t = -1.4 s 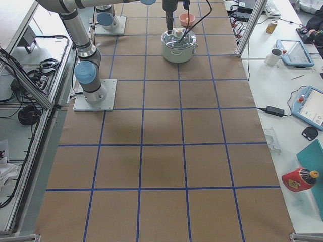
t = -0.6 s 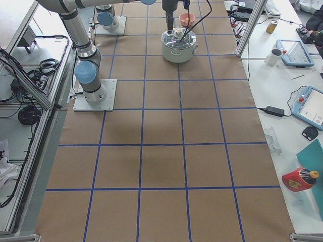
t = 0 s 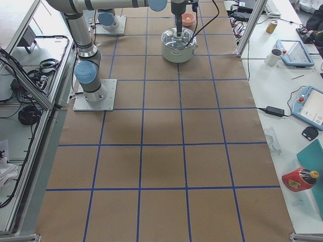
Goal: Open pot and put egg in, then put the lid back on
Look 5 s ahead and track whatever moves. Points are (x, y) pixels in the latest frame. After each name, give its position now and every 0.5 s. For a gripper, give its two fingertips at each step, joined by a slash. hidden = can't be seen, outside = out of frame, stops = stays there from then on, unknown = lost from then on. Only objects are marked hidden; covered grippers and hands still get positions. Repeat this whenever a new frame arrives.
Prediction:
robot's left gripper: outside outside outside (179, 5)/(190, 4) (182, 11)/(192, 10) (182, 14)/(191, 14) (183, 16)/(192, 16) (182, 19)/(191, 18) (182, 19)/(191, 19) stops

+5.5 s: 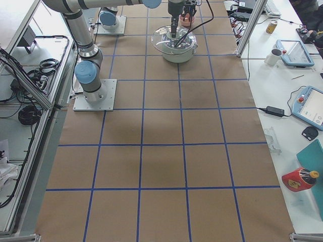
brown egg: (187, 20) (187, 18) (187, 16) (187, 17) (186, 18) (186, 19) (183, 28) (179, 39) (178, 43) stops
robot's left gripper: (183, 22)/(189, 21) (184, 21)/(188, 21) (186, 18)/(190, 17) (187, 9)/(192, 8) (186, 10)/(192, 9) (180, 22)/(186, 21) (177, 35)/(182, 35) (175, 42)/(181, 43) (174, 45)/(180, 46) (174, 45)/(180, 46) (174, 41)/(182, 42)

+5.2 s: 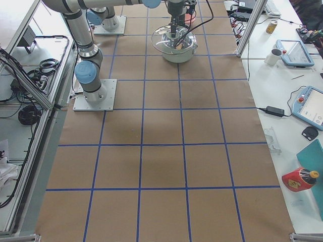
glass pot lid: (173, 39) (176, 36) (178, 33) (179, 33) (178, 35) (178, 36) stops
robot's left gripper: (174, 38)/(182, 39) (178, 20)/(186, 21) (182, 1)/(188, 5) outside/(184, 4) outside/(178, 1) outside stops
robot's right gripper: (175, 32)/(174, 37) (176, 32)/(175, 37) (180, 26)/(179, 31) (180, 27)/(180, 31) (179, 30)/(179, 34) (180, 30)/(179, 35) (180, 31)/(179, 35) (179, 32)/(179, 36) (179, 32)/(179, 36) (179, 31)/(179, 36) (180, 28)/(179, 36)

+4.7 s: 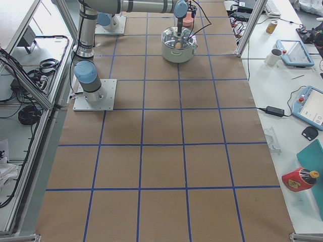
robot's right gripper: (180, 29)/(179, 37) (180, 26)/(179, 34) (180, 24)/(178, 32) (175, 32)/(174, 41) (173, 34)/(172, 44) stops

